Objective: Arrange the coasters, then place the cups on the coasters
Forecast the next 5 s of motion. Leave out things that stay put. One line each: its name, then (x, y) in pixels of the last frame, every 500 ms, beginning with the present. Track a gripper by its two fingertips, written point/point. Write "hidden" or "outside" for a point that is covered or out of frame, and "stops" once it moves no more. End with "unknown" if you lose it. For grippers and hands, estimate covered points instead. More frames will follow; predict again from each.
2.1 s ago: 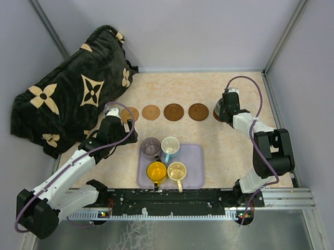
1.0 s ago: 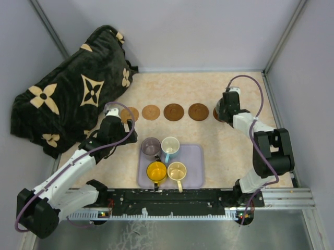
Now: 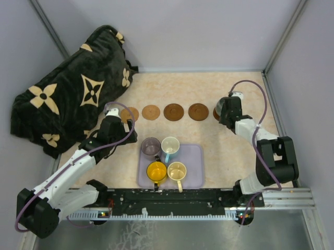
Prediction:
robot's right gripper: (224, 119)/(230, 120) (223, 119)/(231, 121) (215, 120)/(225, 123) (202, 140)/(211, 140) (185, 151)/(194, 150) (174, 153)/(182, 152) (167, 156)/(175, 154) (164, 156)/(172, 155) (165, 160)/(171, 159) (172, 160)/(178, 159) (174, 159)/(177, 159)

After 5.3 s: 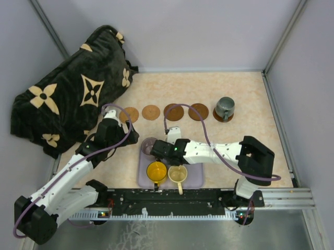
robot's right gripper: (175, 159)/(177, 158) (180, 145)/(182, 144) (201, 114)/(203, 114) (201, 113)/(203, 113) (198, 113)/(200, 113) (199, 115)/(201, 115) (200, 116)/(202, 116) (199, 116)/(201, 116) (200, 117)/(201, 117) (199, 117)/(201, 117) (195, 113)/(202, 113)

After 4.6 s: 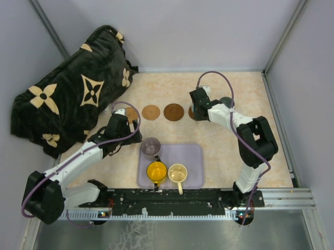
cream mug: (178, 174) (178, 174) (178, 174) (178, 174) (178, 174) (178, 174) (178, 174) (178, 173) (179, 171) (181, 165) (181, 148)
robot's right gripper: (199, 117)/(201, 117) (194, 113)/(203, 113) (196, 114)/(207, 115) (192, 129)/(206, 129) (189, 153)/(201, 151) (180, 174)/(192, 168) (176, 188)/(188, 179) (183, 186)/(190, 182) (182, 183)/(184, 182) (186, 177)/(188, 176) (185, 151)/(187, 151)

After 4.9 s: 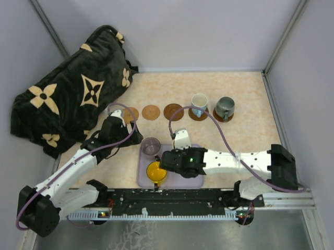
cream mug: (181, 148) hidden hidden hidden (175, 104) (175, 105) stops
robot's right gripper: (185, 157)/(187, 156) (178, 116)/(179, 116) (175, 110)/(177, 110) (174, 111)/(176, 111) (173, 111)/(175, 111) (175, 114)/(176, 114) (175, 114)/(176, 114) (172, 114)/(177, 113) (170, 114)/(178, 113) (169, 117)/(177, 117) (167, 120)/(175, 119)

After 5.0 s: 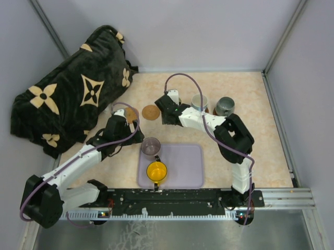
purple mug: (151, 148) (151, 148) (151, 148) (151, 148) (151, 148) (151, 148) (150, 148) (148, 149) (148, 149) (145, 146) (145, 138)
robot's left gripper: (127, 139)/(144, 136) (126, 139)/(143, 137) (128, 141)/(144, 139) (139, 152)/(155, 152) (145, 161)/(162, 161) (145, 159)/(161, 158) (145, 159)/(156, 158) (145, 160)/(148, 160) (140, 164)/(147, 163) (143, 162)/(146, 162) (144, 153)/(147, 153)
robot's right gripper: (167, 120)/(175, 119) (171, 123)/(181, 123) (180, 124)/(191, 124) (182, 127)/(193, 127) stops

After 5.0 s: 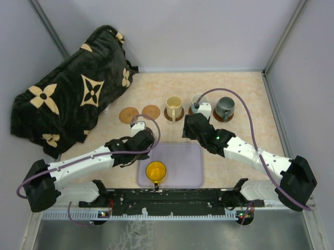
purple mug: (145, 137) hidden (146, 105) (148, 106) (150, 106) stops
robot's left gripper: (144, 152)/(146, 152) (148, 134)/(151, 134) (142, 122)/(145, 122) (146, 116)/(149, 116) (147, 117)/(150, 117) stops
robot's right gripper: (184, 129)/(195, 129) (188, 129)/(199, 129) (200, 129)/(211, 130) stops

